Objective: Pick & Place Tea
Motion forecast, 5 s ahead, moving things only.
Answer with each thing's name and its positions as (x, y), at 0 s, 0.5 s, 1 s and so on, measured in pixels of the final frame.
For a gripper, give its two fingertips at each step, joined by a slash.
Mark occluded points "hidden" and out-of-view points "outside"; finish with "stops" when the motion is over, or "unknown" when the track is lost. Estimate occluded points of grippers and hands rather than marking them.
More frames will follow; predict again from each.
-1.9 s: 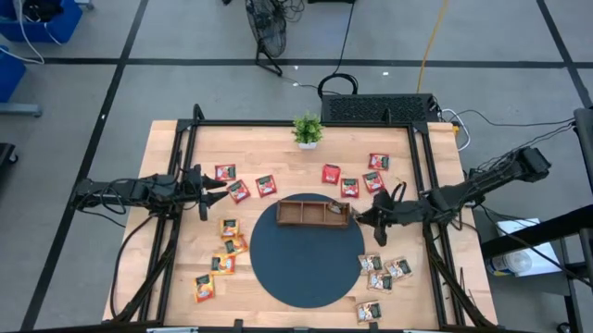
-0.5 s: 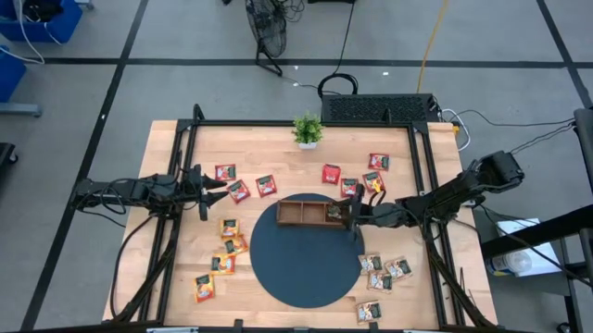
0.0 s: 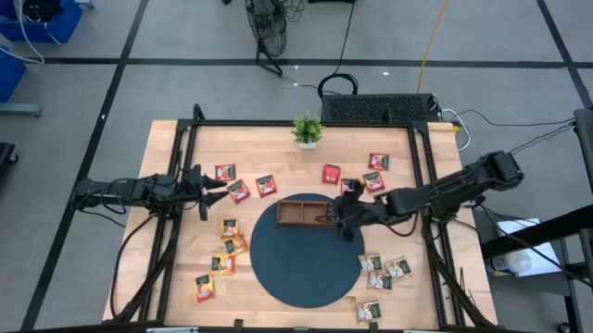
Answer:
robot's right gripper: (329, 215)/(332, 203) (324, 221)/(327, 211) (324, 216)/(326, 212) (329, 225)/(329, 225) (344, 214)/(344, 214) (339, 215)/(339, 215) (335, 208)/(335, 208) (337, 205)/(337, 205) (335, 206)/(337, 197) (331, 220)/(331, 214) (336, 214)/(336, 214)

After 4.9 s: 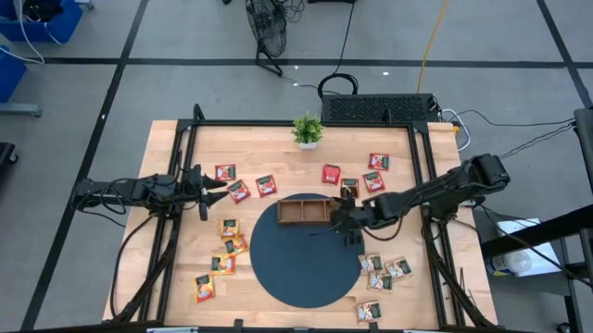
beige tea packet: (398, 269) (398, 269) (398, 269) (398, 269) (398, 269) (398, 269) (398, 270) (396, 271) (387, 268) (367, 239) (366, 229)
robot's right gripper: (335, 216)/(335, 216) (336, 211)/(336, 211) (335, 210)/(335, 210) (331, 209)/(331, 209) (345, 214)/(345, 214) (352, 256)/(352, 254) (389, 268)/(390, 257) (407, 282)/(409, 278) (399, 265)/(400, 265) (378, 239)/(378, 239) (367, 213)/(367, 213)

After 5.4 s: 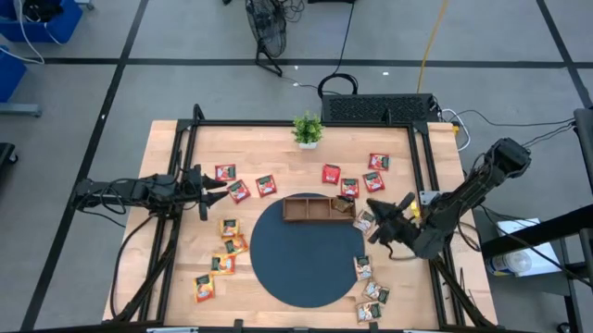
beige tea packet: (365, 221) (365, 220) (363, 221) hidden hidden hidden (367, 212) (343, 203) (342, 198) (336, 201) (336, 201)
robot's right gripper: (368, 198)/(368, 198) (362, 200)/(370, 191) (351, 228)/(352, 218) (361, 234)/(364, 222) (360, 233)/(363, 222) (364, 231)/(364, 230) (369, 220)/(369, 220) (342, 208)/(342, 208) (340, 205)/(340, 205) (337, 208)/(339, 200) (334, 211)/(335, 203)

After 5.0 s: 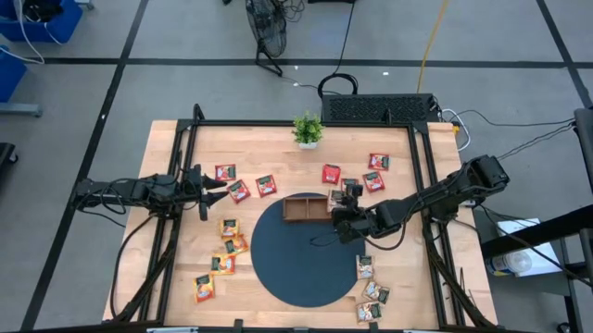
robot's right gripper: (334, 211)/(335, 203) (339, 210)/(340, 204) (347, 203)/(348, 198) (349, 195)/(350, 190) (343, 197)/(344, 193) (341, 199)/(341, 199) (349, 194)/(349, 194) (342, 194)/(342, 194) (339, 194)/(338, 192) (339, 192)/(339, 188) (338, 204)/(338, 204)

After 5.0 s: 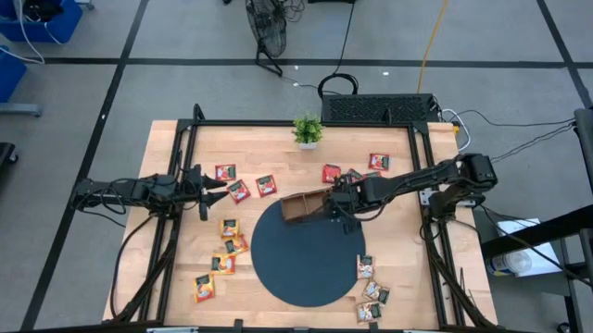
robot's right gripper: (338, 204)/(338, 204) (338, 205)/(338, 205) (342, 202)/(342, 202) (338, 204)/(338, 204) (340, 210)/(340, 210) (358, 272)/(358, 272) (360, 283)/(356, 266) (366, 283)/(362, 265) (372, 274)/(372, 262) (373, 271)/(373, 270) (361, 256)/(361, 256)

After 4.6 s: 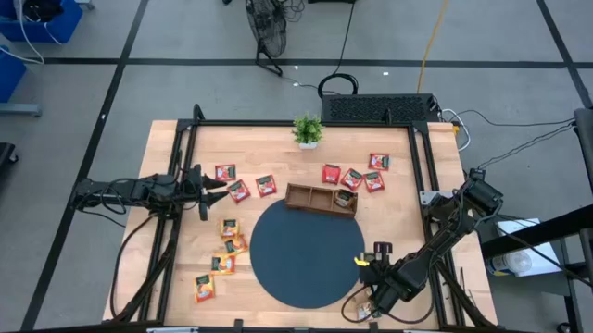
robot's right gripper: (373, 271)/(373, 271) (355, 243)/(355, 243) (340, 203)/(340, 203) (337, 205)/(337, 205) (338, 208)/(340, 203) (346, 206)/(349, 200) (339, 209)/(340, 207) (338, 205)/(338, 205) (340, 208)/(340, 208) (341, 200)/(341, 200) (338, 209)/(338, 209)

